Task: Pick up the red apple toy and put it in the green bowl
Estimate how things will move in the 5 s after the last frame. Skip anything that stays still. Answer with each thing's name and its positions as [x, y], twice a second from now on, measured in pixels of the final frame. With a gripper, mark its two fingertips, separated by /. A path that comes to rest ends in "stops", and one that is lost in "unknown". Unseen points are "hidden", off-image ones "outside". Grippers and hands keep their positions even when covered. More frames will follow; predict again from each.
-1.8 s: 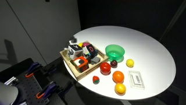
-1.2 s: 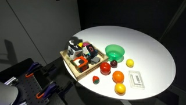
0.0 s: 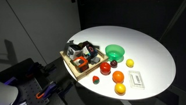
gripper: [82, 5]/[74, 4] [89, 13]/[81, 10] [90, 15]/[82, 12] [90, 16]/[83, 13] [94, 24]/[87, 20] [99, 36]/[91, 31] [103, 48]/[95, 41] [108, 55]/[99, 48] [110, 57]/[101, 50] [109, 60]/[101, 53] [111, 65]/[103, 57]

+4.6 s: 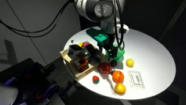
red apple toy: [105, 68] [105, 68] [105, 68] [105, 68] [105, 68] [105, 68] [105, 66] [105, 61] [107, 55] [111, 49] [113, 47]
black and white soft cube: [75, 52] [75, 52] [75, 52] [74, 52] [73, 53] [71, 53] [70, 54] stops
gripper: [109, 62]/[101, 54] [112, 65]/[103, 58] [113, 68]/[105, 61] [112, 70]/[104, 62] [110, 71]/[102, 63] [109, 71]/[103, 64] [109, 69]/[102, 63] [109, 64]/[102, 58] [112, 57]/[104, 52] [115, 50]/[107, 45] [117, 48]/[110, 43]

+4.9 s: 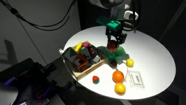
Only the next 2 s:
red apple toy: [112, 46] [114, 49] [115, 50] [115, 50] [116, 51]
gripper: [117, 48]/[109, 43] [118, 51]/[111, 46] [119, 53]/[111, 47] [119, 53]/[111, 47] [119, 55]/[111, 48]

